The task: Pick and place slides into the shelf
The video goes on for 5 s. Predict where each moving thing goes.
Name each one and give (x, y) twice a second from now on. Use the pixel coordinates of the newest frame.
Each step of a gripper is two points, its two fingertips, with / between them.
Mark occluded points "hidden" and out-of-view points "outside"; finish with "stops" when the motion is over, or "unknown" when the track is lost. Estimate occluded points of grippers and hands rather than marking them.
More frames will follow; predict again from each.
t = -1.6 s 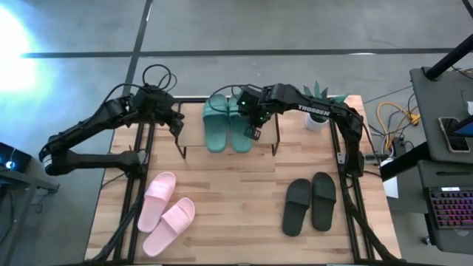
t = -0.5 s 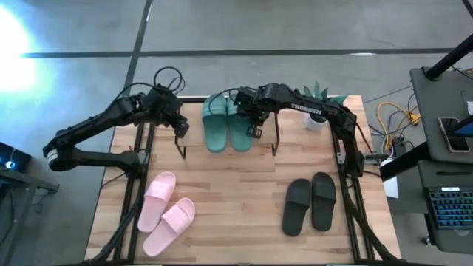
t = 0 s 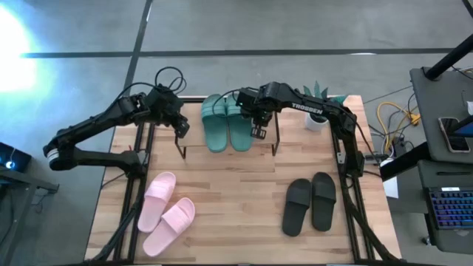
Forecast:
robot's left gripper: (186, 119)/(187, 119) (196, 117)/(196, 117) (200, 112)/(200, 112) (201, 108)/(201, 108) (190, 110)/(190, 110) (187, 112)/(188, 112) (189, 113)/(189, 113) (196, 133)/(196, 133) (212, 149)/(212, 149) (219, 155)/(219, 155) (218, 155)/(218, 156)
robot's right gripper: (259, 122)/(260, 122) (259, 121)/(259, 121) (256, 121)/(256, 121) (252, 127)/(252, 127) (259, 124)/(259, 124) (248, 127)/(248, 127) (251, 117)/(251, 117) (253, 135)/(253, 135) (257, 132)/(257, 132) (261, 134)/(261, 134) (261, 134)/(261, 134)

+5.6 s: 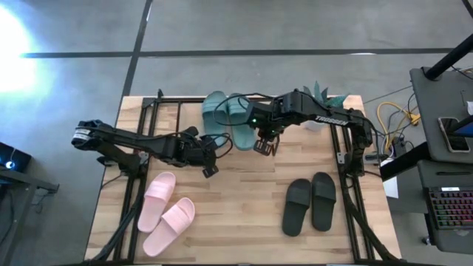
robot's left gripper: (212, 148)/(212, 148) (199, 144)/(199, 144) (180, 129)/(180, 129) (180, 129)/(180, 129) (181, 132)/(181, 132) (180, 120)/(180, 120) (190, 113)/(190, 113) (198, 114)/(198, 114) (194, 112)/(194, 112) (171, 141)/(171, 141) (166, 168)/(166, 168)
robot's right gripper: (263, 135)/(263, 135) (268, 137)/(268, 137) (260, 146)/(260, 146) (251, 146)/(251, 146) (259, 146)/(259, 146) (264, 119)/(264, 119) (258, 116)/(258, 116) (254, 116)/(254, 116) (259, 117)/(259, 117) (268, 121)/(268, 121) (270, 135)/(270, 135)

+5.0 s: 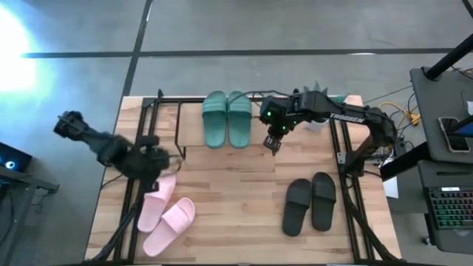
pink slide: (157, 202) (157, 202) (157, 202) (156, 191) (156, 188) (156, 188) (156, 188) (158, 190) (165, 196) (182, 191) (200, 176)
robot's left gripper: (166, 168)/(166, 168) (151, 199)/(151, 199) (148, 195)/(151, 204) (149, 179)/(153, 188) (152, 178)/(155, 186) (157, 181)/(159, 189) (155, 179)/(157, 188) (156, 179)/(157, 182) (163, 182)/(163, 182) (183, 175)/(183, 175) (202, 156)/(202, 156)
robot's right gripper: (270, 135)/(270, 135) (272, 141)/(272, 141) stops

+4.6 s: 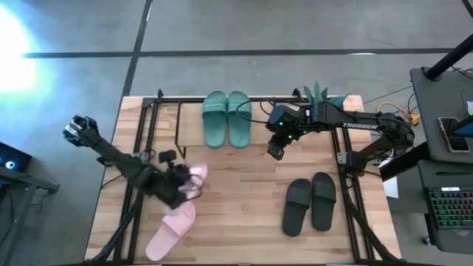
pink slide: (186, 189) (204, 172) (200, 171) stops
robot's left gripper: (189, 173)/(189, 173) (203, 155)/(203, 155) (199, 155)/(199, 156) (195, 157)/(196, 162) (191, 172)/(190, 177) (181, 191)/(183, 195) (181, 208)/(183, 211) (160, 234)/(159, 240) (165, 227)/(163, 233) (169, 227)/(168, 232) (172, 226)/(171, 233)
robot's right gripper: (269, 143)/(269, 143) (272, 144)/(272, 144) (273, 145)/(273, 145) (274, 146)/(274, 146) (275, 146)/(275, 146) (274, 150)/(274, 150) (274, 160)/(274, 160) (276, 175)/(276, 175) (276, 178)/(276, 178) stops

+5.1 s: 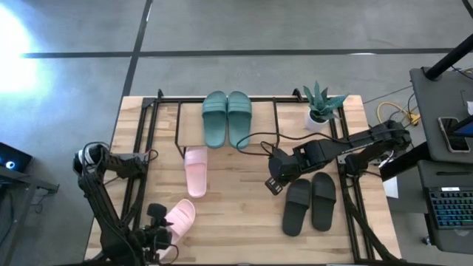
pink slide: (171, 230) (171, 230) (172, 230) (177, 230) (178, 238) (198, 219) (217, 200) (224, 189) (223, 185) (221, 180) (221, 178)
robot's left gripper: (173, 225)/(172, 233) (169, 224)/(167, 236) (174, 217)/(172, 226) (180, 220)/(180, 223) (180, 228)/(180, 228) (194, 208)/(194, 208) (220, 184)/(220, 184) (226, 166)/(226, 166) (220, 163)/(221, 166) (215, 171)/(216, 178) (223, 193)/(225, 201)
robot's right gripper: (275, 180)/(275, 180) (276, 181)/(276, 181) (275, 181)/(275, 181) (275, 181)/(275, 181) (275, 181)/(275, 181) (277, 183)/(277, 183) (298, 179)/(298, 179) (300, 182)/(300, 182) (300, 182)/(300, 182) (300, 183)/(300, 183) (301, 186)/(301, 186)

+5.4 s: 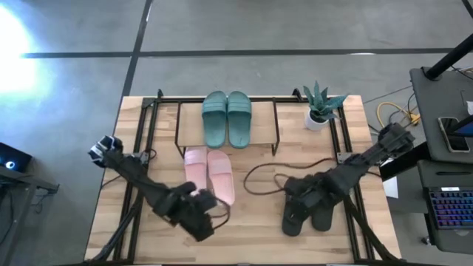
robot's left gripper: (206, 208)/(209, 214) (191, 212)/(191, 212) (185, 205)/(185, 205) (184, 200)/(184, 200) (182, 201)/(183, 202) (182, 201)/(182, 201) (196, 214)/(196, 214) (204, 208)/(205, 210) (204, 206)/(206, 211) (203, 206)/(205, 212) (201, 209)/(204, 215)
robot's right gripper: (290, 206)/(290, 206) (259, 217)/(259, 217) (243, 219)/(243, 219) (232, 211)/(232, 211) (221, 202)/(221, 202) (218, 198)/(218, 198) (248, 202)/(248, 202) (293, 218)/(295, 215) (301, 217)/(305, 208) (301, 205)/(305, 197) (290, 198)/(292, 195)

